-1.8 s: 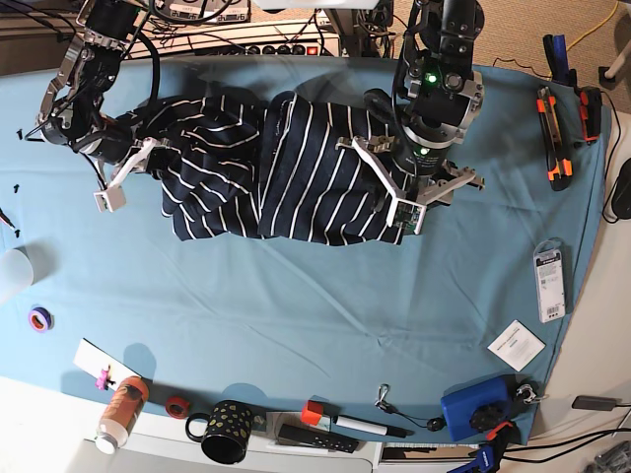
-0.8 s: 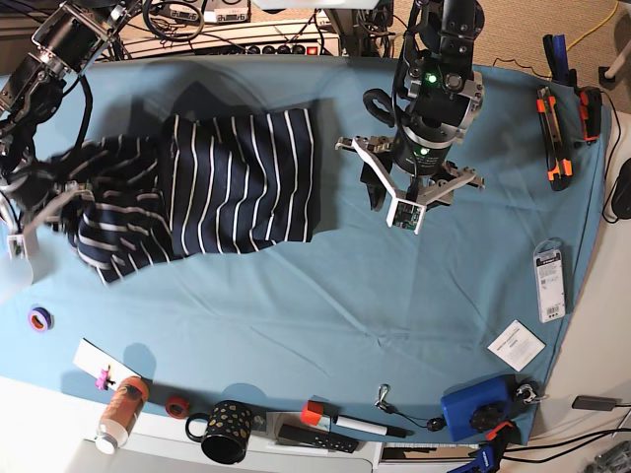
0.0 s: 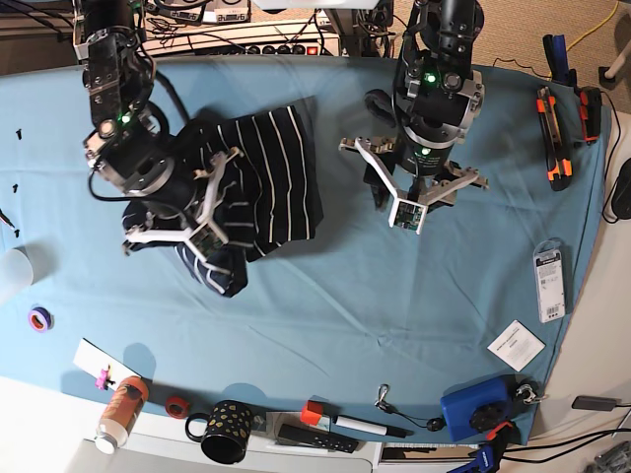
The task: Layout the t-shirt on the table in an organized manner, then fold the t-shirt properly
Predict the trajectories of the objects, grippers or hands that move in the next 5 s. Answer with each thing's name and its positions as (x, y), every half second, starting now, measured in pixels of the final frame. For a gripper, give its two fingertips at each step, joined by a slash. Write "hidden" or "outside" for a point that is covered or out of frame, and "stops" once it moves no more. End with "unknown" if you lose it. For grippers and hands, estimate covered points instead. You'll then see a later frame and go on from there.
navy striped t-shirt: (234, 194) (241, 191) (241, 184) (238, 180) (238, 178) (238, 178) (237, 177) (236, 176) (235, 189) (244, 196) (247, 198)
robot's left gripper: (413, 220)/(384, 213) (428, 223)/(399, 216) (508, 219)/(479, 221) (446, 221)/(418, 215) (337, 208)/(313, 193) (306, 210)/(283, 194) (291, 207)/(268, 191) (284, 199)/(284, 199) (299, 249)/(298, 249) (346, 287)/(345, 286) (327, 278)/(326, 278)
robot's right gripper: (216, 226)/(210, 231) (241, 182)/(236, 187) (291, 162)/(284, 171) (184, 262)/(174, 268) (172, 211)/(164, 214) (172, 192)/(165, 195) (171, 192)/(164, 195) (171, 193)/(164, 195) (171, 192)/(164, 195) (164, 191)/(157, 193) (164, 191)/(157, 193)

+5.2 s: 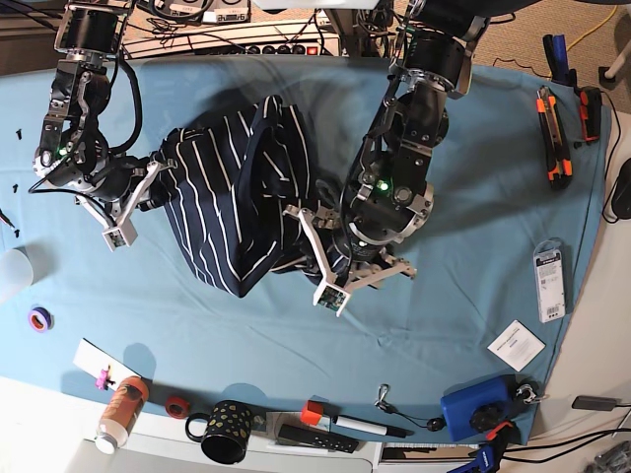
navy striped t-shirt: (247, 198) (247, 198) (247, 198) (243, 184) (244, 185) (245, 187) (246, 187) (246, 186) (255, 181) (267, 176) (272, 177)
robot's left gripper: (341, 284)/(316, 273) (308, 261)/(281, 245) (301, 234)/(278, 218) (258, 194)/(256, 193) (279, 215)/(262, 203) (285, 197)/(264, 183) (265, 182)/(248, 168) (258, 205)/(241, 192) (316, 206)/(296, 194) (376, 223)/(354, 215) (457, 212)/(456, 211)
robot's right gripper: (164, 191)/(157, 193) (164, 191)/(156, 193) (164, 191)/(156, 193) (164, 194)/(157, 197) (164, 194)/(157, 197) (164, 195)/(157, 197) (165, 197)/(157, 200) (197, 256)/(190, 260) (282, 204)/(276, 209) (304, 212)/(298, 219) (302, 198)/(301, 199)

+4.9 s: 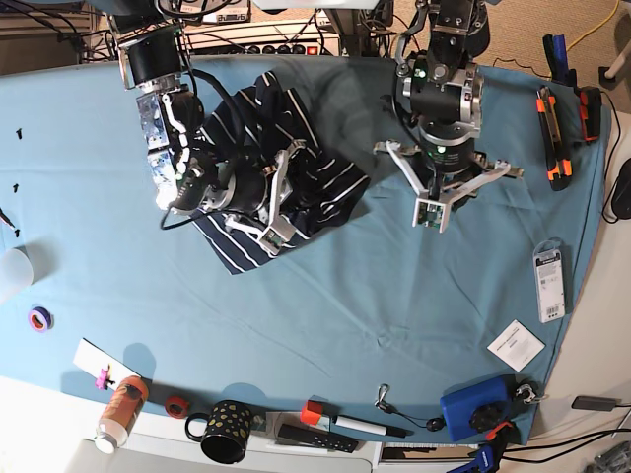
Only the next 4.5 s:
navy striped t-shirt: (273, 176) (266, 177) (263, 176) (260, 175) stops
robot's left gripper: (453, 214)/(442, 212) (461, 182)/(459, 182) (518, 147)/(516, 147) (509, 153)/(508, 153) (504, 140)/(503, 140) (488, 79)/(487, 79) (490, 9)/(489, 9) outside outside outside
robot's right gripper: (312, 185)/(308, 189) (249, 212)/(248, 212) (212, 196)/(211, 196) (233, 215)/(220, 225) (256, 186)/(256, 186) (215, 94)/(214, 94) outside outside outside (230, 8)/(230, 8)

